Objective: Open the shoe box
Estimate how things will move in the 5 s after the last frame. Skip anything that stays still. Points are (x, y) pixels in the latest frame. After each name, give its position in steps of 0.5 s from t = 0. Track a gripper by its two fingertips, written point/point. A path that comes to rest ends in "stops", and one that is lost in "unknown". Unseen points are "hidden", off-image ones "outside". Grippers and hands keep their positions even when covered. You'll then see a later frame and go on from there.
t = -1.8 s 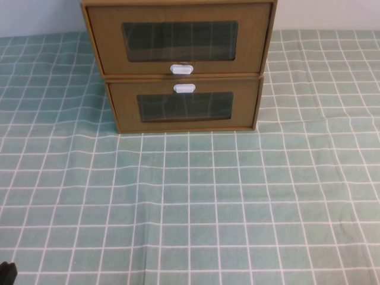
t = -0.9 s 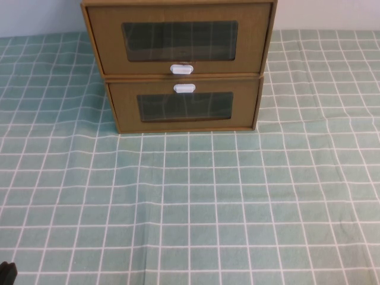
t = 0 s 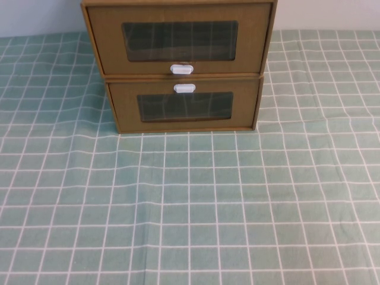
brown cardboard shoe box drawer with window and white handle: (180, 40) (180, 40) (180, 40) (180, 40) (180, 40) (181, 46) (181, 45) (181, 45) stops
right gripper: outside outside outside outside outside outside outside (227, 54)/(219, 79) (200, 66)/(195, 92) (185, 67)/(181, 95) (187, 63)/(184, 91)

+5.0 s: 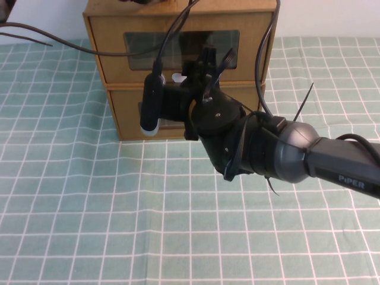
brown cardboard shoe box drawer with window and white handle: (182, 48) (182, 48) (181, 47) (180, 46) (184, 49) (178, 58) (175, 77) (176, 84) (178, 87) stops
right gripper: (188, 63)/(184, 91) (183, 69)/(180, 87) (182, 69)/(180, 82) (181, 69)/(180, 79) (184, 73)/(183, 82) (177, 97)/(176, 106) (173, 138)/(173, 147) (177, 154)/(176, 164) (180, 139)/(176, 163) (179, 109)/(171, 152) outside

